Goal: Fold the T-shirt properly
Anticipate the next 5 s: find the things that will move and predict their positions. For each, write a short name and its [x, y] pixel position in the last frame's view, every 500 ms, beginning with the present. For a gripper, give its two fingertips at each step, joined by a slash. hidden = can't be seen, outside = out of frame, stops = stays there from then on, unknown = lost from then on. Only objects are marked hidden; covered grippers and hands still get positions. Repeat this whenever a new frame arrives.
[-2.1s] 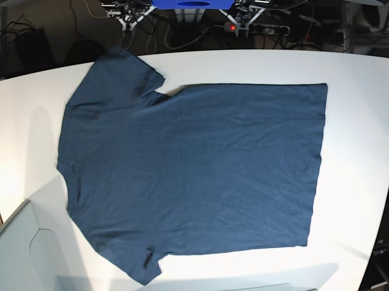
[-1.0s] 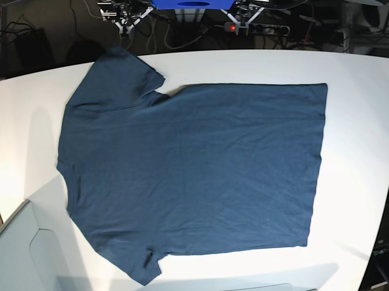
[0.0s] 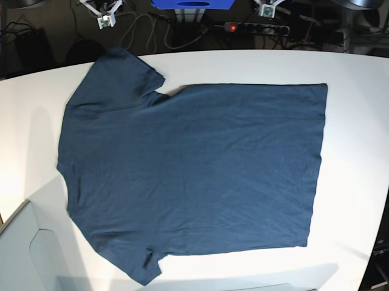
robot's left gripper: [260, 12]/[260, 12] [270, 30]/[270, 30] [311, 61]/[296, 60] [343, 79]/[329, 83] [338, 81]/[325, 86] [332, 85]/[324, 88] [329, 85]/[328, 86] [328, 85]/[327, 85] [328, 85]/[327, 85] [328, 83]/[327, 83] [329, 80]/[328, 81]
robot's right gripper: [113, 17]/[112, 17] [100, 42]/[100, 43] [116, 54]/[93, 61] [119, 62]/[95, 69] [119, 64]/[94, 71] [119, 65]/[94, 71] [109, 74]/[84, 79] [108, 73]/[84, 77] [109, 73]/[86, 77] [102, 74]/[96, 75] [93, 83]/[92, 83]

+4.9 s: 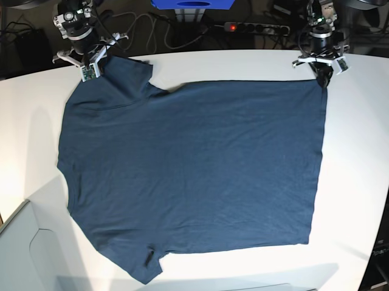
dark blue T-shirt: [187, 164] [188, 159] [189, 154] [190, 150] [189, 175] [190, 174] [190, 177] [191, 179] stops
robot's left gripper: [329, 81]/[328, 81] [330, 78]/[329, 78] [339, 69]/[338, 69] [338, 78]/[337, 78] [340, 109]/[340, 109] [348, 126]/[347, 127] [348, 135]/[347, 135] [345, 140]/[344, 140] [337, 141]/[336, 141] [340, 150]/[339, 151] [347, 168]/[346, 168]
robot's right gripper: [94, 78]/[93, 78] [88, 78]/[87, 78] [83, 68]/[82, 68] [82, 90]/[81, 91] [72, 132]/[71, 133] [87, 153]/[86, 153] [92, 158]/[91, 158] [91, 177]/[90, 177] [94, 187]/[93, 187] [95, 182]/[94, 182] [92, 178]/[92, 178]

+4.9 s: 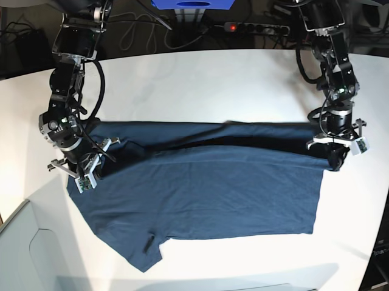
dark blue T-shirt: [191, 182] [191, 182] [190, 182] [190, 182] [189, 181] [189, 181] [189, 181] [186, 176] [184, 183] [186, 173] [185, 166]
robot's left gripper: [344, 165]/[343, 166] [346, 166]/[345, 167] [355, 164]/[341, 171] [350, 134]/[337, 142] [335, 136]/[327, 140] [329, 136]/[329, 136] [327, 128]/[326, 128] [335, 137]/[334, 137] [344, 143]/[343, 144] [340, 131]/[339, 131] [338, 123]/[337, 124]
robot's right gripper: [92, 181]/[91, 181] [93, 178]/[92, 178] [103, 176]/[80, 183] [99, 149]/[75, 156] [77, 141]/[54, 145] [70, 137]/[49, 140] [71, 132]/[70, 133] [46, 157]/[45, 157] [42, 171]/[41, 172] [48, 160]/[47, 160] [46, 146]/[45, 146]

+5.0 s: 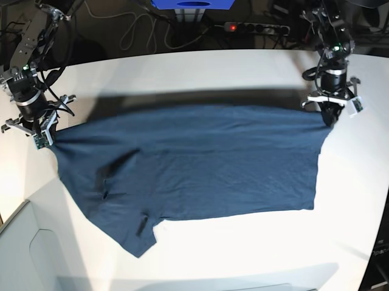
dark blue T-shirt: [185, 166] [184, 160] [182, 142] [182, 132] [182, 127] stops
robot's left gripper: [338, 123]/[337, 124] [342, 111]/[342, 112] [331, 82]/[331, 83] [331, 72]/[330, 73] [332, 67]/[331, 67] [340, 65]/[329, 71] [372, 121]/[360, 129] [340, 167]/[329, 173] [328, 179]/[316, 183] [319, 178]/[318, 178] [318, 174]/[317, 175]
robot's right gripper: [46, 146]/[45, 146] [34, 145]/[33, 145] [46, 113]/[44, 113] [49, 91]/[48, 92] [52, 80]/[51, 80] [58, 83]/[39, 89] [52, 113]/[31, 118] [56, 119]/[35, 125] [55, 119]/[34, 124] [53, 157]/[31, 161] [92, 208]/[74, 210]

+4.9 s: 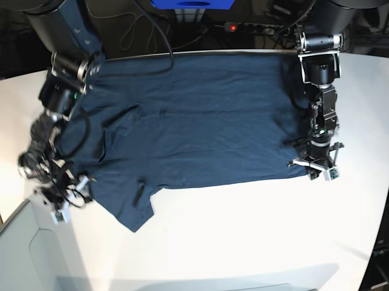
dark blue T-shirt: [182, 126] [182, 126] [182, 126] [182, 126] [182, 124] [181, 117] [180, 109] stops
robot's left gripper: [318, 174]/[317, 175] [318, 173]/[317, 173] [318, 172]/[317, 173] [318, 172]/[317, 172] [328, 173]/[327, 173] [334, 157]/[333, 157] [331, 145]/[330, 145] stops
robot's right gripper: [84, 202]/[65, 204] [83, 203]/[66, 203] [88, 197]/[70, 197] [81, 192]/[80, 192] [71, 188]/[70, 188] [70, 166]/[69, 166] [75, 145]/[67, 147] [90, 168]/[64, 176] [101, 174]/[82, 178] [100, 173]/[90, 175] [86, 176]/[85, 176]

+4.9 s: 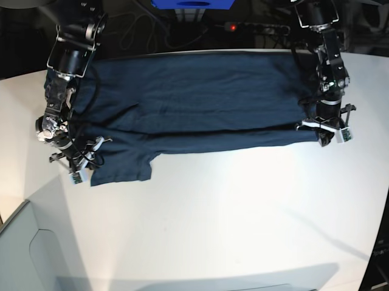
dark blue T-shirt: [180, 107] [182, 104] [183, 102] [183, 100] [182, 98] stops
robot's left gripper: [331, 145]/[330, 146] [331, 145]/[330, 145] [334, 144]/[333, 144] [334, 136]/[333, 136] [333, 137]/[332, 137] [332, 128]/[331, 128] [332, 124]/[331, 124] [331, 120]/[330, 121] [335, 113]/[324, 115] [335, 107]/[318, 111] [334, 101]/[315, 105]
robot's right gripper: [90, 171]/[90, 171] [80, 176]/[79, 176] [90, 135]/[89, 135] [82, 117]/[81, 117] [75, 109]/[74, 109] [71, 104]/[71, 104] [72, 98]/[71, 98] [78, 89]/[68, 93] [79, 91]/[55, 101] [96, 95]/[73, 106] [98, 91]/[74, 102]

